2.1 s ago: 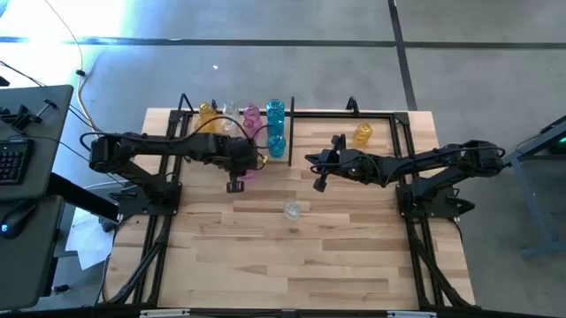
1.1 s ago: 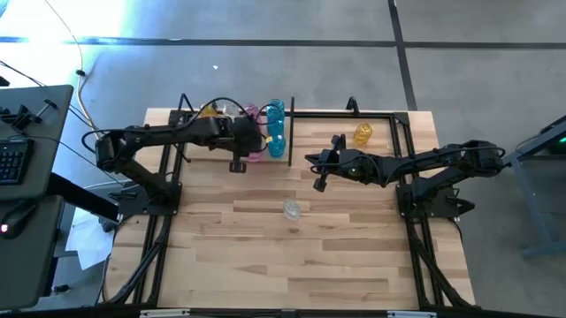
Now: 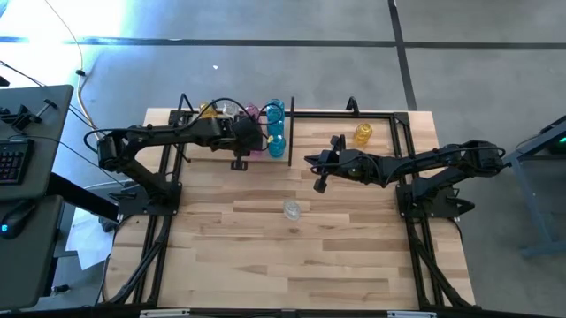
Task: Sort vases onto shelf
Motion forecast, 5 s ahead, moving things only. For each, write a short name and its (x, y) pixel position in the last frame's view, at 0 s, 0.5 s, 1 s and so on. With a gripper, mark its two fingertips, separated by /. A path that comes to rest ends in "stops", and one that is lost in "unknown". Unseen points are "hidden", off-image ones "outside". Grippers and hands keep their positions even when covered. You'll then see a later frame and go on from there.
clear glass vase: (292, 210) (292, 210) (292, 210) (292, 210) (292, 210) (292, 210) (292, 210) (291, 210) (287, 207) (285, 206) (275, 212)
robot's left gripper: (250, 141)/(250, 145) (251, 142)/(251, 146) (263, 167)/(263, 167) (261, 151)/(261, 151) (261, 148)/(261, 148) (265, 174)/(265, 174) (264, 192)/(264, 192) (262, 192)/(262, 192) (260, 190)/(260, 190) (259, 193)/(259, 193) (257, 200)/(257, 200)
robot's right gripper: (305, 158)/(305, 158) (305, 158)/(305, 158) (305, 159)/(305, 159) (305, 159)/(305, 159) (305, 159)/(305, 159) (304, 165)/(304, 165) (301, 200)/(301, 197) (303, 221)/(303, 220) (295, 206)/(295, 206) (290, 201)/(290, 201) (274, 206)/(274, 206)

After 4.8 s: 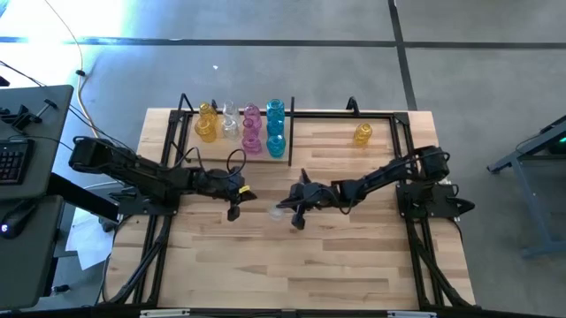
clear glass vase: (277, 211) (273, 213) (269, 212) (267, 208) (265, 204) (262, 202) (259, 203) (254, 203) (250, 202) (244, 193) (239, 174)
robot's left gripper: (257, 197)/(257, 197) (256, 203)/(256, 203) (256, 203)/(256, 203) (252, 194)/(252, 195) (256, 188)/(256, 194) (261, 189)/(260, 195) (258, 194)/(258, 197) (257, 196)/(257, 199) (255, 196)/(254, 199) (244, 186)/(244, 187) (231, 153)/(231, 154)
robot's right gripper: (281, 203)/(281, 203) (282, 207)/(282, 207) (278, 224)/(278, 224) (269, 210)/(269, 210) (268, 208)/(268, 208) (276, 215)/(276, 215) (277, 215)/(277, 215) stops

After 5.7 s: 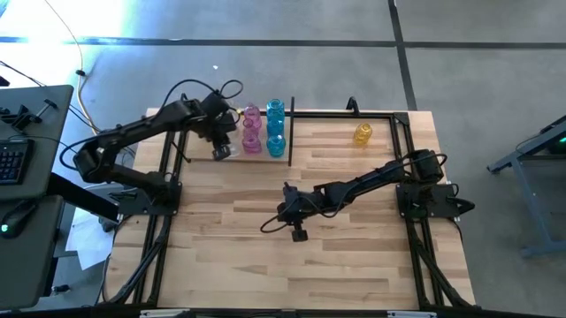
robot's left gripper: (229, 141)/(229, 141) (229, 139)/(229, 139) (228, 138)/(228, 139) (227, 137)/(228, 140) (225, 134)/(226, 137) (225, 134)/(225, 136) (219, 135)/(219, 135) (219, 139)/(219, 139) (221, 137)/(221, 137) (224, 132)/(224, 132) (243, 147)/(243, 147)
robot's right gripper: (278, 221)/(278, 221) (279, 223)/(279, 223) (279, 223)/(279, 223) (279, 223)/(279, 223) (279, 223)/(279, 223) (279, 223)/(279, 223) (279, 223)/(279, 223) (279, 223)/(279, 223) (279, 223)/(279, 223) (286, 209)/(286, 209) (319, 176)/(319, 176)

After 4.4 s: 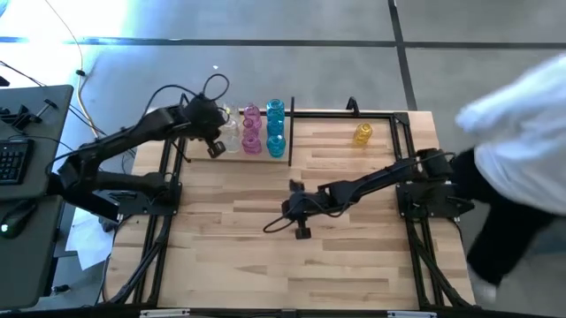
amber glass vase: (363, 135) (363, 135) hidden hidden hidden (363, 135) (360, 137) (345, 151) (315, 174) (278, 195) (251, 201)
robot's left gripper: (220, 132)/(220, 132) (240, 144)/(240, 144) (245, 159)/(245, 159) stops
robot's right gripper: (283, 216)/(283, 216) (310, 184)/(310, 184) (353, 146)/(353, 146) (359, 132)/(373, 130) (357, 131)/(372, 129) (358, 127)/(370, 127) (360, 127)/(366, 126) (347, 138)/(353, 136) (317, 174)/(321, 170) (274, 198)/(276, 191) (249, 203)/(250, 195)

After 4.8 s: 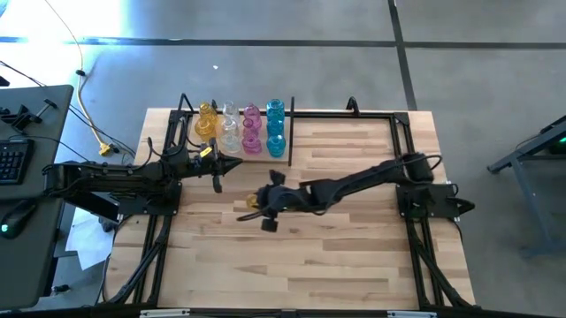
amber glass vase: (254, 201) (248, 201) (248, 201) (248, 201) (248, 201) (248, 201) (248, 201) (248, 201) (247, 200) (246, 200) (231, 185)
robot's left gripper: (243, 160)/(243, 160) (243, 160)/(243, 160) (243, 160)/(243, 160) (243, 160)/(243, 160) (243, 161)/(243, 161) (246, 173)/(246, 173) (239, 178)/(240, 180) (244, 184)/(245, 190) (245, 188)/(246, 194) (245, 191)/(245, 193) (232, 181)/(232, 182)
robot's right gripper: (254, 204)/(256, 196) (245, 203)/(246, 196) (245, 202)/(246, 194) (242, 203)/(244, 189) (272, 201)/(272, 196) (287, 185)/(287, 184) (304, 166)/(304, 166) stops

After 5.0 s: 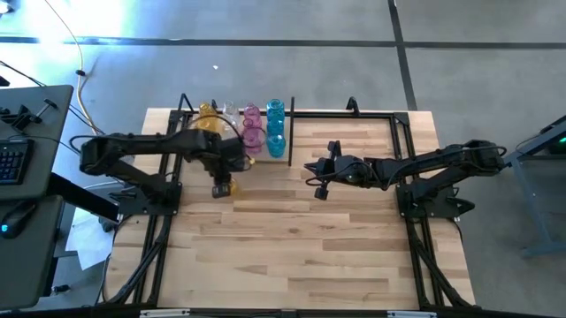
amber glass vase: (231, 185) (223, 171) (216, 157) (209, 142) stops
robot's left gripper: (232, 181)/(232, 182) (207, 154)/(207, 155) (202, 142)/(202, 142) (203, 140)/(203, 141) (200, 139)/(202, 141) (197, 134)/(200, 137) (196, 134)/(199, 138) (198, 128)/(201, 131) (200, 147)/(200, 148) (236, 162)/(236, 162) (246, 171)/(246, 171)

